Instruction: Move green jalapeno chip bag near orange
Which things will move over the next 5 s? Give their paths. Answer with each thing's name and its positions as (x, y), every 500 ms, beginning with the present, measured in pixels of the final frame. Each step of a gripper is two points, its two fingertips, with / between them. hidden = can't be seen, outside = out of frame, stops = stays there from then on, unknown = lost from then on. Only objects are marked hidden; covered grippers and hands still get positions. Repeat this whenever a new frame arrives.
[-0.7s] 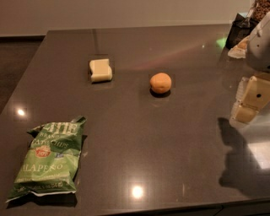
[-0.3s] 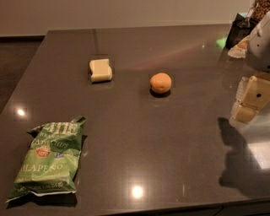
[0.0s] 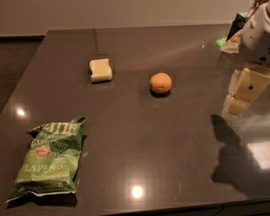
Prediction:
green jalapeno chip bag: (51, 160) (51, 160) (51, 160) (51, 160) (51, 160) (51, 160) (51, 160) (51, 160) (57, 151) (71, 133) (89, 114)
robot gripper: (228, 117)/(223, 49) (200, 107)/(194, 42) (166, 107)/(156, 43) (133, 116)/(114, 53) (109, 134)/(81, 72) (91, 147)/(58, 90) (80, 153)/(49, 106) (70, 154)/(50, 128) (71, 141)/(64, 131) (83, 123)/(77, 116) (100, 106)/(96, 100)

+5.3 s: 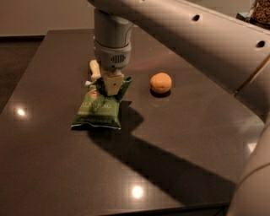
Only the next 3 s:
green jalapeno chip bag: (101, 103) (110, 96) (119, 90) (124, 88) (125, 87) stops
robot gripper: (111, 96)/(108, 91) (120, 90)/(116, 85) (127, 86)/(124, 81) (134, 84)/(132, 79) (139, 87)/(134, 76) (141, 91)/(133, 72) (144, 94)/(132, 67)

